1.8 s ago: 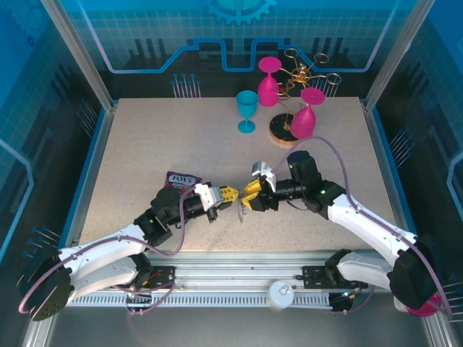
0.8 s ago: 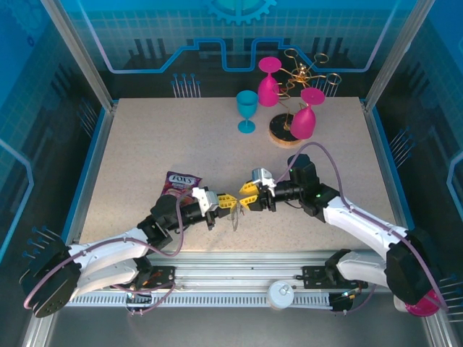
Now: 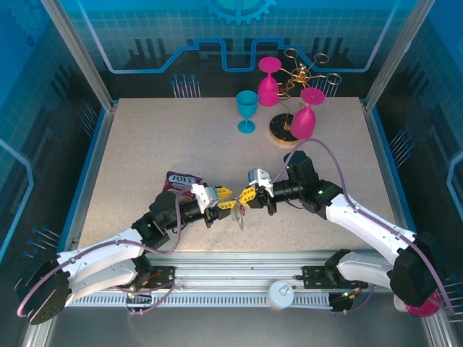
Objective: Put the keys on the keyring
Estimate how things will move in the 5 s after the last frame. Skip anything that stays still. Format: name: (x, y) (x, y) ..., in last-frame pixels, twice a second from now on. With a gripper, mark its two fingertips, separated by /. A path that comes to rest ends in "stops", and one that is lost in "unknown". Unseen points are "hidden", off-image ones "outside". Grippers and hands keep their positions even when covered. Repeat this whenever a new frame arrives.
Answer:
robot's left gripper: (233, 193)/(236, 201) (231, 197)/(234, 204) (236, 203)/(236, 203) (238, 198)/(238, 198) (239, 192)/(239, 192) stops
robot's right gripper: (240, 200)/(240, 199) (241, 199)/(241, 199) (239, 203)/(239, 203) (247, 196)/(250, 186) (247, 195)/(249, 189) (247, 192)/(249, 187) (248, 196)/(249, 189) (245, 195)/(245, 194) (245, 196)/(245, 196) (245, 202)/(246, 192) (247, 199)/(249, 191)

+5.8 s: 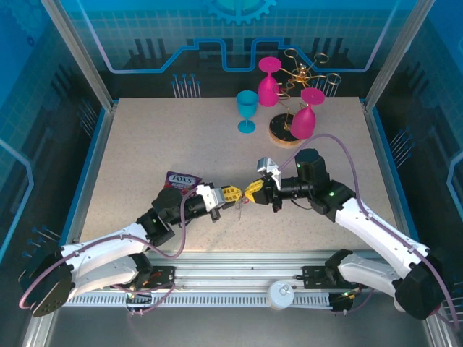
metal keyring holder: (240, 207) (240, 205) (240, 206) (239, 209) (238, 213) (237, 216) (234, 220) stops
key with red tag: (245, 200) (243, 200) (248, 200) (248, 203) (247, 207) (245, 210) (240, 214) stops
robot's left gripper: (241, 192)/(242, 192) (244, 187)/(244, 188) (246, 190)/(246, 190) (246, 190)/(246, 190) (244, 192)/(245, 193) (242, 203)/(242, 203) (237, 209)/(237, 209) (236, 207)/(236, 207) (234, 203)/(236, 207) (233, 207)/(235, 210) (234, 209)/(234, 209)
robot's right gripper: (246, 193)/(246, 193) (243, 192)/(244, 187) (250, 193)/(251, 185) (248, 192)/(248, 191) (247, 194)/(247, 194) (244, 204)/(244, 204) (241, 212)/(241, 204) (238, 209)/(238, 203) (237, 207)/(237, 207) stops

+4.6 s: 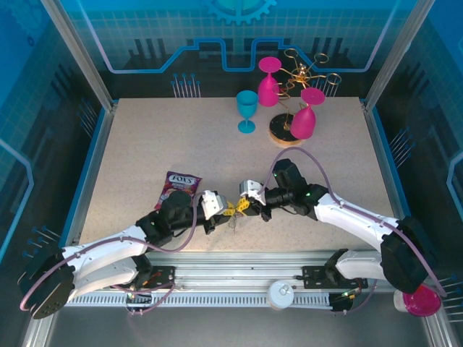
metal keyring holder: (234, 220) (234, 220) (234, 219) (234, 218) (234, 217) (231, 215) (218, 210) (206, 205) (205, 203) (223, 206) (230, 207)
key with red tag: (239, 215) (238, 214) (237, 214) (236, 213) (235, 211) (233, 207) (221, 200) (209, 192) (202, 188) hidden (262, 195)
robot's left gripper: (234, 208)/(235, 210) (234, 208)/(234, 208) (234, 206)/(234, 206) (234, 204)/(234, 204) (235, 203)/(235, 203) (234, 204)/(234, 204) (233, 200)/(235, 203) (195, 172)/(219, 188) (148, 170)/(177, 165) (151, 175)/(179, 169) (148, 173)/(176, 167)
robot's right gripper: (238, 209)/(238, 208) (242, 211)/(242, 203) (240, 213)/(240, 206) (238, 214)/(239, 205) (236, 206)/(237, 203) (242, 203)/(242, 203) (243, 201)/(243, 201) (230, 189)/(231, 189) (215, 190)/(215, 189) (256, 202)/(256, 200) (283, 194)/(285, 186)

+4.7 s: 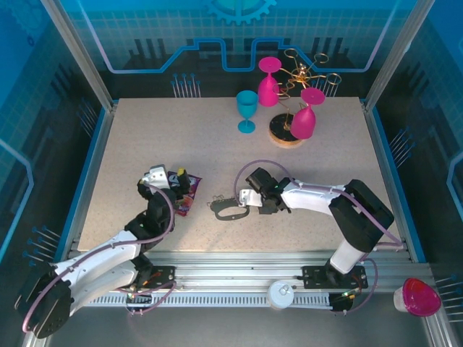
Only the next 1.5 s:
robot's left gripper: (150, 176)/(178, 170) (144, 170)/(172, 165) (146, 167)/(172, 165) (146, 165)/(171, 163)
robot's right gripper: (265, 203)/(266, 197) (290, 183)/(296, 175) (303, 167)/(315, 164) (303, 164)/(315, 162)

